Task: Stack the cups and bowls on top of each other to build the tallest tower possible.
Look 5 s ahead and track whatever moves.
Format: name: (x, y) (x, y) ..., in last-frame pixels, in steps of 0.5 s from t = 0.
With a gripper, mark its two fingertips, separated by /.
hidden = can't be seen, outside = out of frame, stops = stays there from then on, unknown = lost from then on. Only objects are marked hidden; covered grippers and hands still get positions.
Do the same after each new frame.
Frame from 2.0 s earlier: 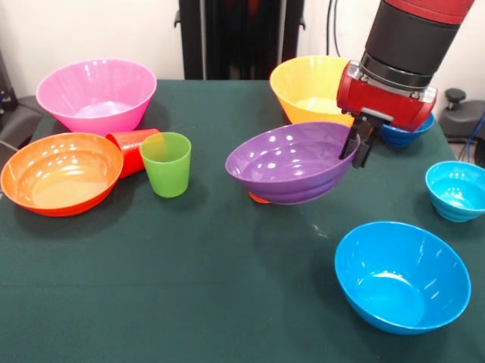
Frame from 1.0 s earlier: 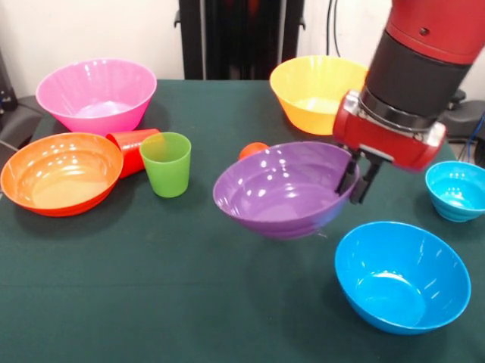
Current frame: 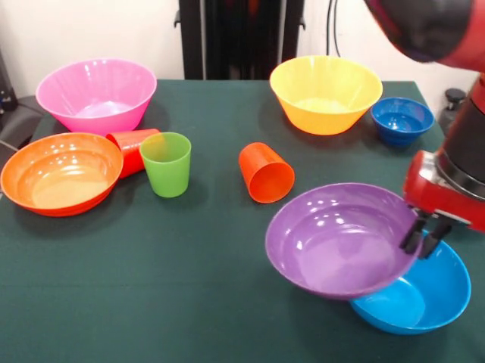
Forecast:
purple bowl: (344, 240) (393, 243) (421, 254) (416, 266) (428, 245) (443, 247) (442, 271) (421, 276) stops
large blue bowl: (402, 278) (416, 281) (438, 289) (419, 282) (423, 274) (436, 269) (433, 283) (418, 287) stops
gripper: (419, 254)/(419, 254) (467, 256)/(467, 256) outside outside outside outside outside outside outside outside outside

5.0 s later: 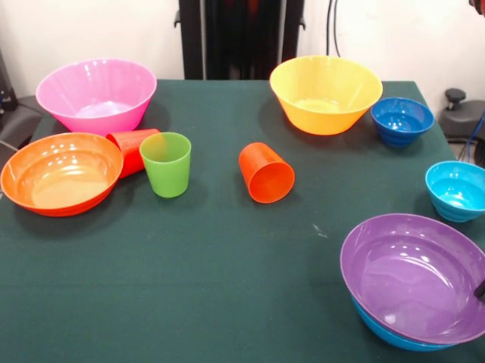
purple bowl: (421, 278) (417, 279) (396, 279) (369, 277) (334, 260) (286, 248) (266, 242) (261, 240) (257, 241) stops
large blue bowl: (417, 290) (414, 291) (393, 291) (366, 289) (332, 272) (286, 259) (266, 253) (261, 251) (257, 252) stops
gripper: outside outside (469, 304)/(469, 304) (443, 299)/(443, 299) (405, 275)/(405, 275) (354, 266)/(354, 266) (334, 255)/(334, 255) (328, 250)/(328, 250) (324, 265)/(324, 265) (323, 267)/(323, 267) (335, 274)/(314, 267)

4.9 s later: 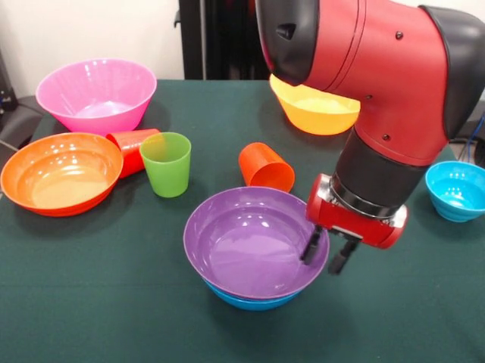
purple bowl: (256, 244) (269, 242) stops
large blue bowl: (256, 255) (266, 254) stops
gripper: (324, 269)/(323, 269) (350, 284)/(318, 273) (353, 285)/(321, 275) (362, 276)/(329, 265) (374, 257)/(340, 246) (369, 220)/(336, 210) (355, 193)/(325, 183) (354, 179)/(325, 170) (338, 173)/(311, 165) (324, 188)/(298, 180) (314, 194)/(289, 187)

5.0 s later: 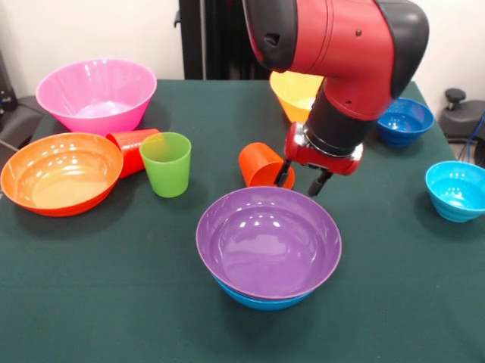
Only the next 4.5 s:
orange cup: (266, 172) (261, 169) (256, 165) (257, 160) (262, 153) (264, 145) (259, 139) (230, 138) (215, 158) (219, 169)
gripper: (311, 194)/(286, 187) (288, 190)/(264, 183) (278, 191)/(254, 184) (283, 188)/(259, 182) (297, 170)/(274, 164) (296, 148)/(273, 142) (283, 136)/(260, 130) (249, 115)/(226, 107) (212, 98)/(190, 90) (221, 111)/(198, 106)

